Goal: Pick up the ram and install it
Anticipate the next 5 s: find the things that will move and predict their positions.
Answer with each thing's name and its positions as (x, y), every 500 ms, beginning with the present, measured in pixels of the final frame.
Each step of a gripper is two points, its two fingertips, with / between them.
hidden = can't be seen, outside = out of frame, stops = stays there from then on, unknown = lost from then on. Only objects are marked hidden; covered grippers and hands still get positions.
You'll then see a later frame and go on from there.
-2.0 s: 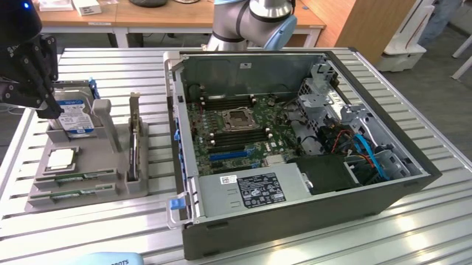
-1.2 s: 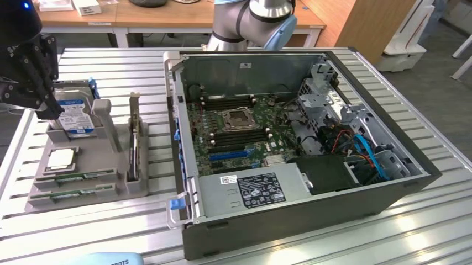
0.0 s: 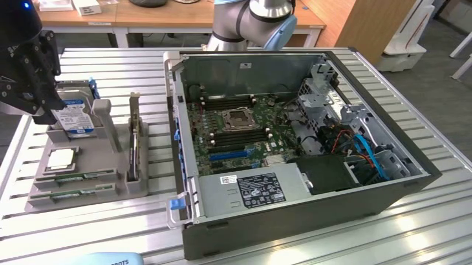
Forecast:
black two-finger gripper: (46, 124)/(57, 107) (46, 124)/(57, 107) (46, 124)/(57, 108) (47, 125)/(58, 109) (50, 129)/(60, 113) (53, 133)/(62, 117) (55, 136)/(64, 120) (57, 139)/(65, 123) (58, 141)/(66, 125) (59, 143)/(67, 126) (60, 144)/(68, 128)

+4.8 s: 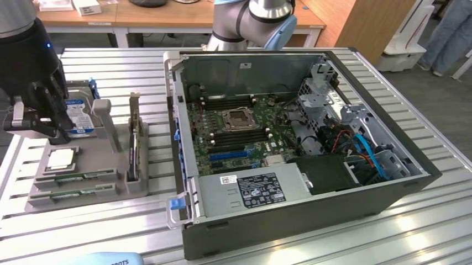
black two-finger gripper: (60, 144)/(68, 127) (61, 145)/(68, 129) (62, 147)/(70, 132) (64, 149)/(71, 134) (65, 151)/(72, 136) (67, 153)/(73, 138) (67, 155)/(74, 140) (68, 157)/(74, 142) (70, 159)/(75, 144) (71, 161)/(76, 145) (72, 163)/(77, 147)

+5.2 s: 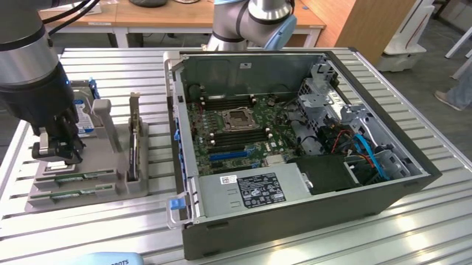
black two-finger gripper: (72, 163)/(77, 148) (72, 164)/(77, 148) (71, 166)/(77, 150) (70, 168)/(75, 153) (70, 169)/(75, 153) (71, 170)/(76, 155) (72, 172)/(77, 157) (73, 174)/(77, 158) (74, 176)/(78, 160) (75, 178)/(79, 162) (75, 180)/(79, 164)

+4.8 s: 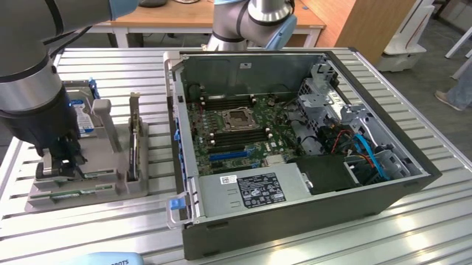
black two-finger gripper: (75, 179)/(79, 163) (76, 181)/(79, 165) (76, 184)/(80, 169) (77, 186)/(80, 171) (77, 189)/(81, 174) (78, 191)/(82, 176) (79, 193)/(82, 177) (80, 194)/(83, 179) stops

